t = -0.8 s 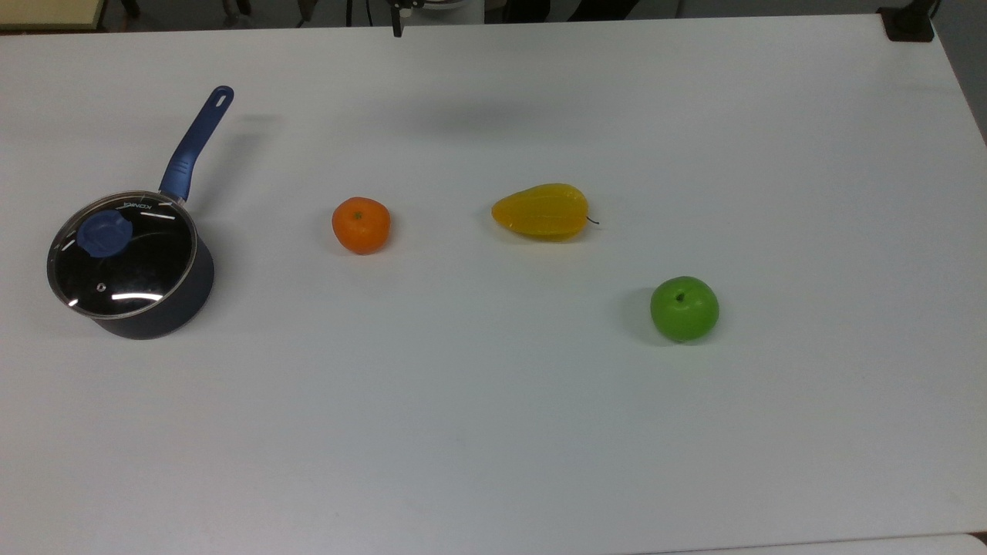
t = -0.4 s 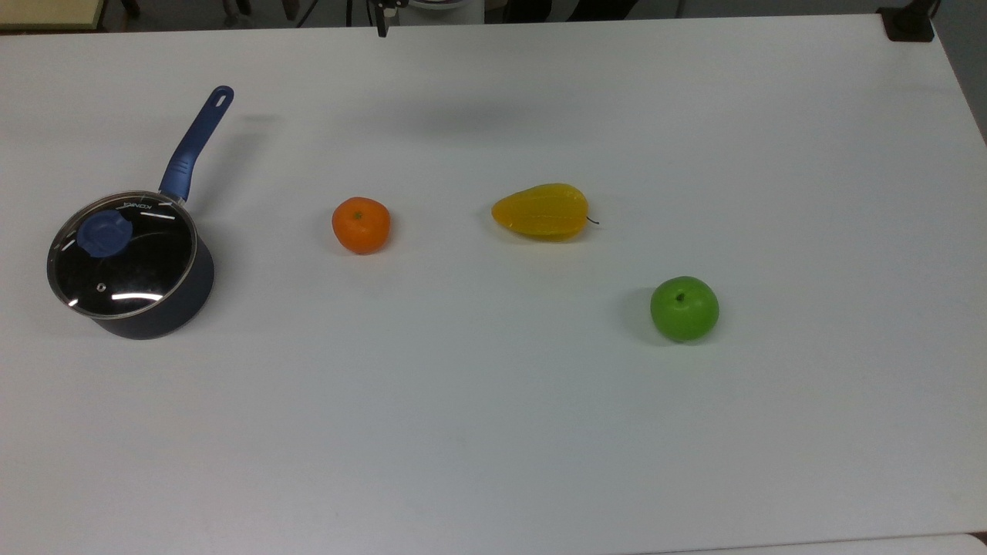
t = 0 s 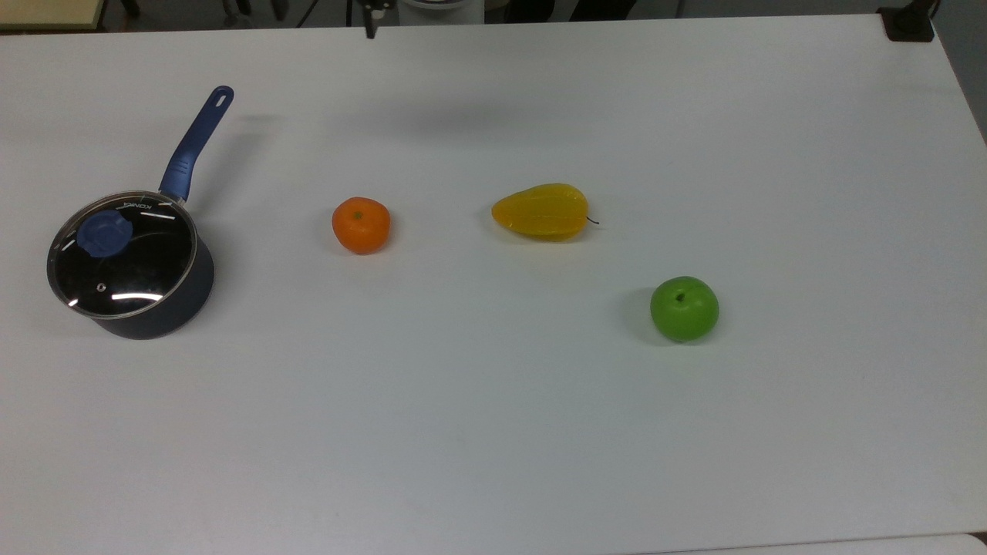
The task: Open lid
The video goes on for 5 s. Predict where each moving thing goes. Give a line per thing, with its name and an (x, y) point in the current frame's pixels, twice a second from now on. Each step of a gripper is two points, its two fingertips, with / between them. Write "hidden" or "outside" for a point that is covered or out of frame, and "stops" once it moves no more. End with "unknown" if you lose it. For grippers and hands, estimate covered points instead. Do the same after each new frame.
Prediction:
glass lid with blue knob: (122, 254) (122, 254) (122, 254) (122, 254) (119, 254) (117, 254) (113, 251) (276, 278) (424, 300) (479, 321) (479, 330)
black two-finger gripper: (279, 18)/(370, 37) (168, 72)/(252, 94) (97, 143)/(173, 173) (71, 197)/(142, 230) (76, 215)/(132, 240) (82, 220)/(126, 240) (77, 210)/(121, 230) (239, 245)/(293, 263) (392, 277)/(449, 287) (450, 304)/(507, 310) (452, 315)/(508, 320)

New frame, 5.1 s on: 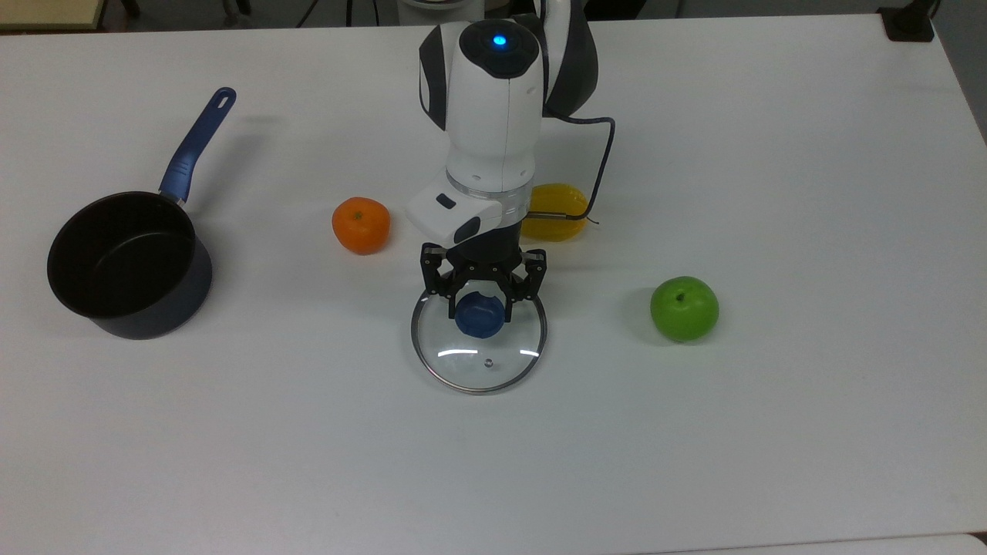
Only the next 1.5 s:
black two-finger gripper: (452, 316)/(507, 321) (449, 315)/(518, 319) (418, 277)/(498, 285) (372, 219)/(458, 236)

